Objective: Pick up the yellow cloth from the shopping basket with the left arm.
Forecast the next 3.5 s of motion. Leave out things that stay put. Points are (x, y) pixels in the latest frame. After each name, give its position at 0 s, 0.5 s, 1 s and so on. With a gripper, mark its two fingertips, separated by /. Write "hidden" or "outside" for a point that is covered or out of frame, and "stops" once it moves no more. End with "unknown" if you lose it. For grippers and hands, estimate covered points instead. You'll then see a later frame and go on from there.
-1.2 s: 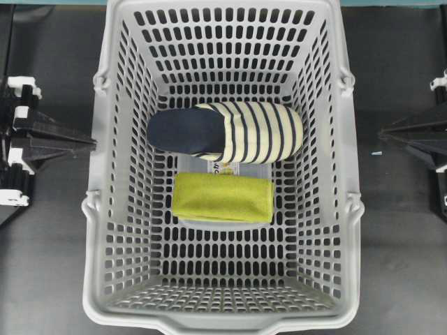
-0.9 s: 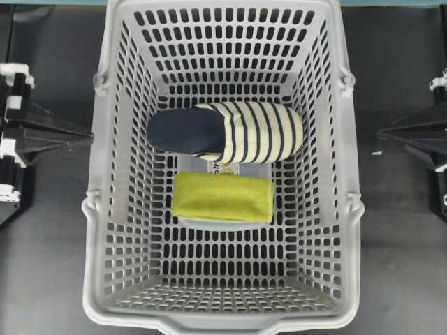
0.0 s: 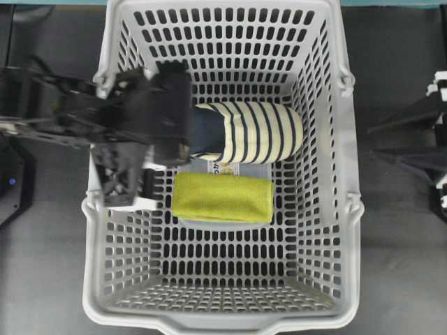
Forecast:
yellow cloth: (222, 198) (222, 198) (222, 198) (222, 197) (221, 195) (221, 182) (218, 167) (217, 164)
robot's left gripper: (207, 155)/(206, 161) (251, 156)/(247, 209) (243, 181)/(237, 230) (235, 184)/(232, 230) (234, 199)/(234, 211) (247, 177)/(246, 192) (242, 154)/(241, 170) (242, 153)/(241, 169)
robot's right gripper: (386, 154)/(384, 121) (389, 160)/(386, 102) (396, 158)/(392, 99) (395, 158)/(392, 100) (396, 157)/(392, 99) (400, 156)/(396, 99) stops

